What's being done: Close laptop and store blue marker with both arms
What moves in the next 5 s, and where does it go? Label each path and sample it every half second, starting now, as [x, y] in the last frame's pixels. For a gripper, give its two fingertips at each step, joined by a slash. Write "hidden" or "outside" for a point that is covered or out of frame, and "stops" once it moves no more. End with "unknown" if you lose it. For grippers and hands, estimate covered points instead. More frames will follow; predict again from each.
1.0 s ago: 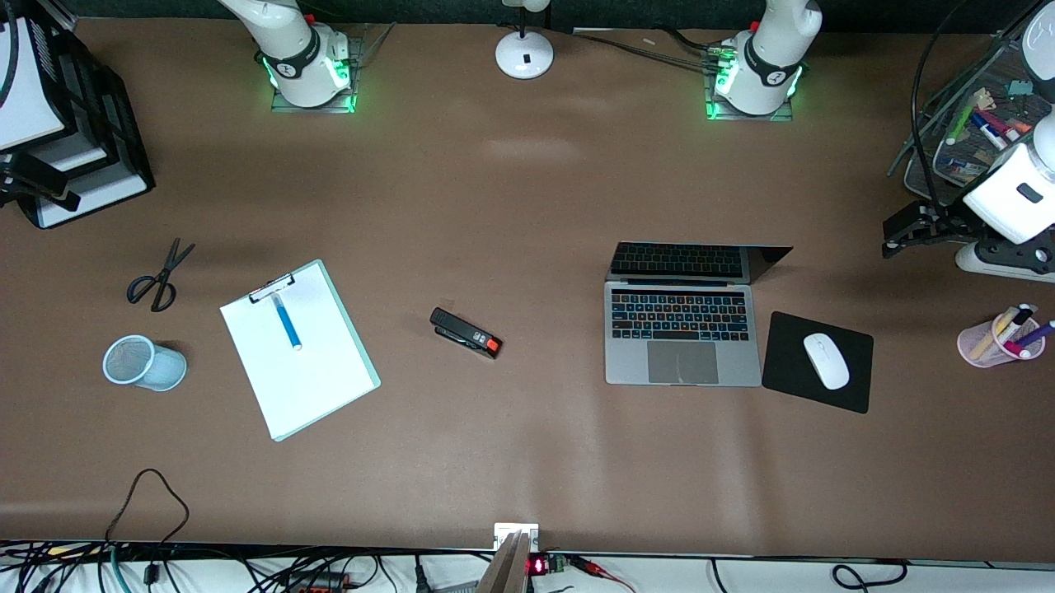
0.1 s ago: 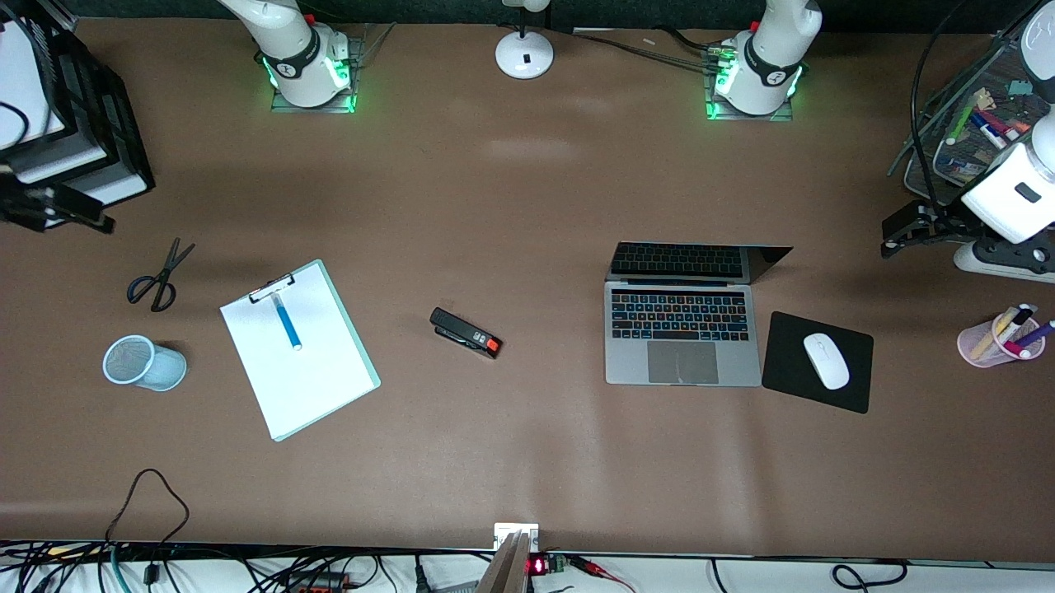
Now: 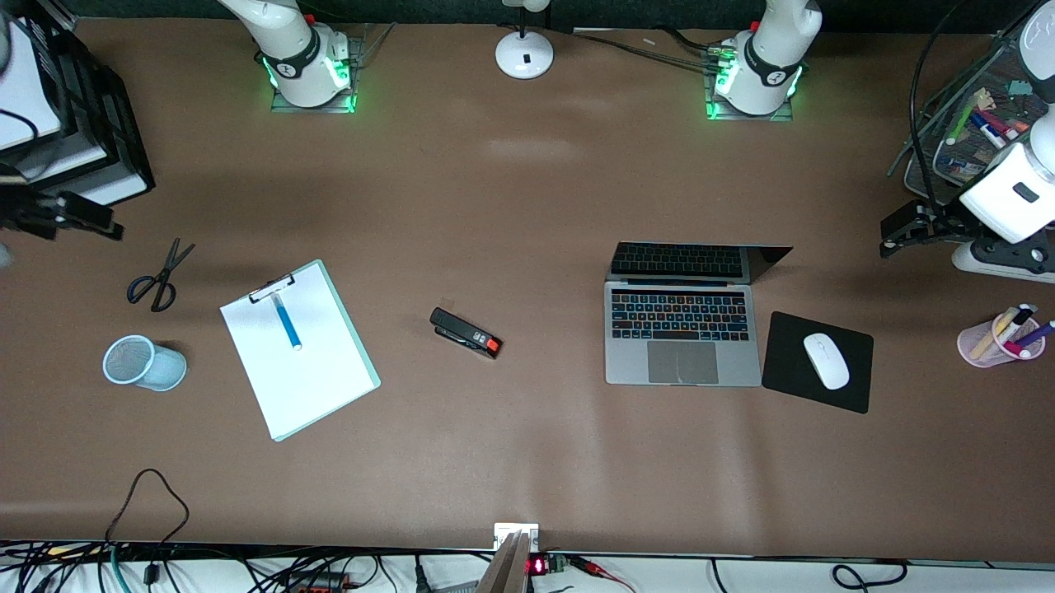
robot's left gripper: [883, 254]/[951, 263] [882, 254]/[950, 263] [882, 254]/[950, 264] [882, 254]/[950, 264] [883, 254]/[950, 264] [881, 256]/[948, 265] [873, 260]/[938, 269] [870, 257]/[890, 260] [839, 237]/[839, 237] [798, 221]/[799, 221] [762, 216]/[762, 216]
robot's right gripper: [57, 235]/[119, 235] [139, 295]/[192, 281] [213, 340]/[252, 319] [242, 352]/[272, 332] [255, 353]/[282, 334] [276, 353]/[297, 337] [283, 350]/[297, 340] [285, 350]/[295, 342] [287, 349]/[295, 343] [255, 350]/[262, 345] [188, 353]/[196, 347]

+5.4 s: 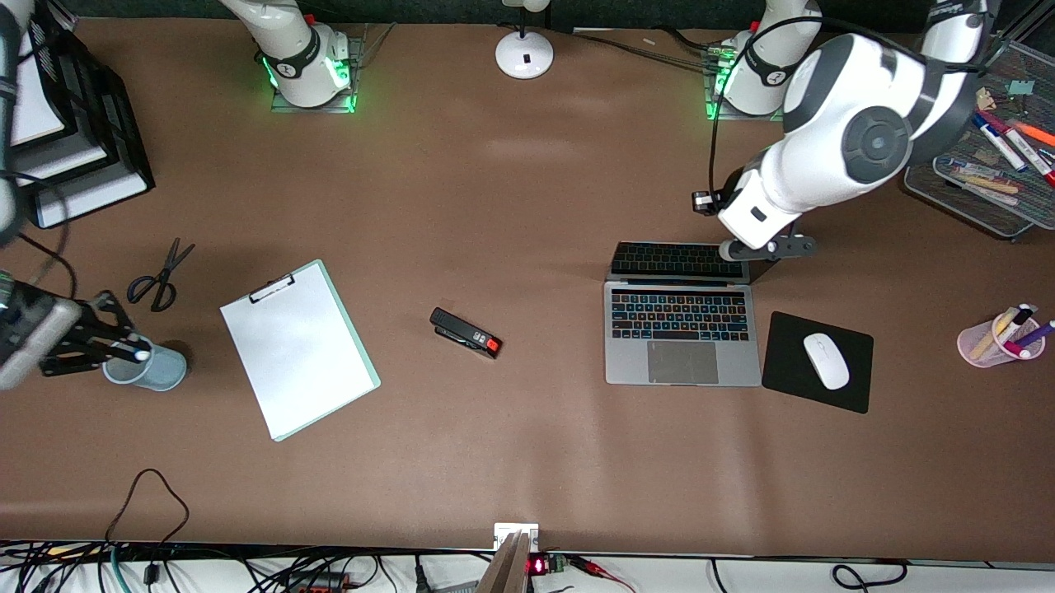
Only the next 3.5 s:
blue marker: [148, 354] [116, 357] [120, 360] [139, 365] [148, 367] stops
robot's left gripper: [706, 213]/[706, 213] [699, 223]/[700, 223] [707, 261]/[708, 261] [708, 300]/[709, 300] [708, 337]/[708, 337] [696, 361]/[696, 361] [689, 370]/[690, 370] [689, 371]/[689, 371]
robot's right gripper: [139, 358]/[146, 349] [94, 365]/[102, 355] [120, 370]/[127, 361] [108, 375]/[129, 344] [92, 366]/[121, 322] [87, 323]/[134, 293] [112, 250]/[175, 240] [88, 197]/[155, 191]

